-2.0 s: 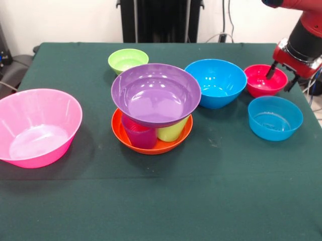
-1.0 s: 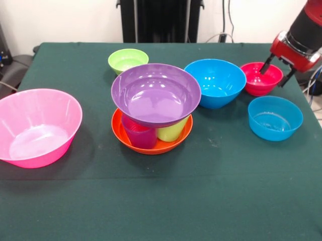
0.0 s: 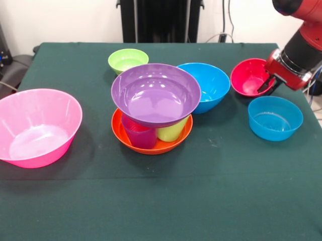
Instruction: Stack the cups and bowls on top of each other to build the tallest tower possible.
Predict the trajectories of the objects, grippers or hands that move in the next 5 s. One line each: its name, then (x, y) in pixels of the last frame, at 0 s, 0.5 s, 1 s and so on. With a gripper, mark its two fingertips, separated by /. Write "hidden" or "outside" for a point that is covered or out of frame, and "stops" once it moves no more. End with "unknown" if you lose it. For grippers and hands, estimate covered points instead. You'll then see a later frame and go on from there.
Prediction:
small red bowl: (253, 78) (258, 73) (260, 47) (231, 33) (191, 34) (159, 46) (150, 72) (158, 81) (156, 81) (154, 80) (152, 82)
gripper: (263, 97)/(263, 96) (269, 94)/(269, 94) (275, 64)/(275, 64) (241, 53)/(241, 53) (201, 57)/(201, 57) (170, 72)/(170, 72) (160, 96)/(160, 96) (169, 104)/(169, 104) (167, 104)/(167, 104) (164, 104)/(164, 104) (162, 106)/(162, 106)

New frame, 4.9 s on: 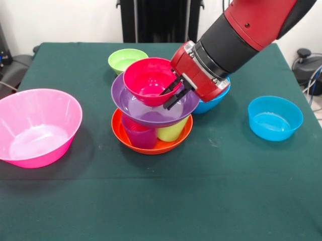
small red bowl: (152, 82) (148, 79) (147, 77) (148, 76) (149, 76) (150, 76) (150, 76) (150, 76) (150, 77) (152, 79) (153, 80)
gripper: (164, 105)/(164, 105) (159, 106)/(159, 106) (157, 99)/(157, 99) (159, 98)/(159, 98) (159, 98)/(159, 98) (160, 98)/(160, 98) (161, 98)/(161, 98) (161, 98)/(161, 98) (161, 98)/(161, 98) (163, 100)/(163, 100) (164, 101)/(164, 101)

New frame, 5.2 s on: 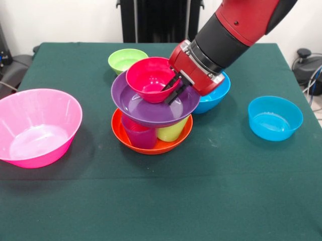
small red bowl: (153, 80) (159, 85) stops
gripper: (165, 101)/(165, 101) (173, 111)/(160, 98) (177, 114)/(162, 100) (180, 114)/(164, 99) (183, 108)/(167, 92) (185, 103)/(168, 87) (187, 97)/(171, 81) (200, 94)/(183, 79) (221, 88)/(203, 74) (249, 87)/(230, 74) (271, 96)/(253, 84)

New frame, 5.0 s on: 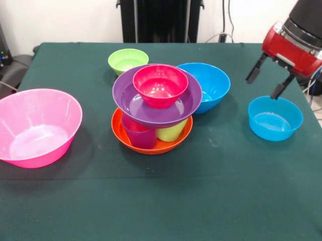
large blue bowl: (200, 87) (200, 87) (200, 87) (200, 87) (200, 87) (200, 87) (200, 87) (199, 86) (202, 81) (207, 71) (216, 36)
gripper: (271, 96)/(253, 84) (260, 103)/(245, 91) (250, 100)/(237, 87) (246, 98)/(233, 85) (240, 97)/(227, 84) (231, 100)/(219, 87) (226, 102)/(215, 90) (221, 99)/(219, 97) (220, 99)/(220, 99) (226, 91)/(226, 91) (234, 55)/(234, 55)

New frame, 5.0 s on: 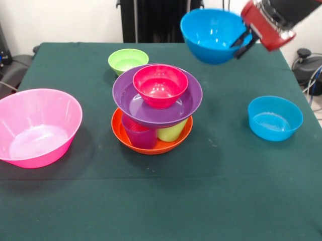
large blue bowl: (216, 36) (214, 10) (207, 11) (192, 19) (175, 30) (172, 41) (170, 45) (159, 45) (154, 53) (153, 61) (153, 59)
gripper: (234, 55)/(234, 55) (233, 24)/(233, 24) (229, 26)/(229, 26) (215, 38)/(215, 38) (198, 49)/(198, 49) (198, 61)/(198, 61) (198, 62)/(198, 62) (186, 60)/(186, 60) (181, 68)/(181, 68) (178, 76)/(178, 76) (177, 74)/(177, 74)

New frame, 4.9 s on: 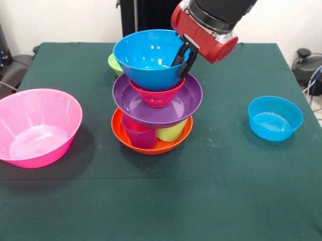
large blue bowl: (152, 59) (158, 60) (159, 63) (155, 66) (151, 65) stops
gripper: (177, 75)/(177, 75) (184, 75)/(184, 75) (187, 78)/(187, 78) (181, 82)/(181, 82) (178, 83)/(173, 79) (183, 89)/(167, 74) (184, 90)/(167, 75) (186, 84)/(169, 70) (188, 74)/(170, 59) (192, 67)/(173, 51) (207, 67)/(187, 51)

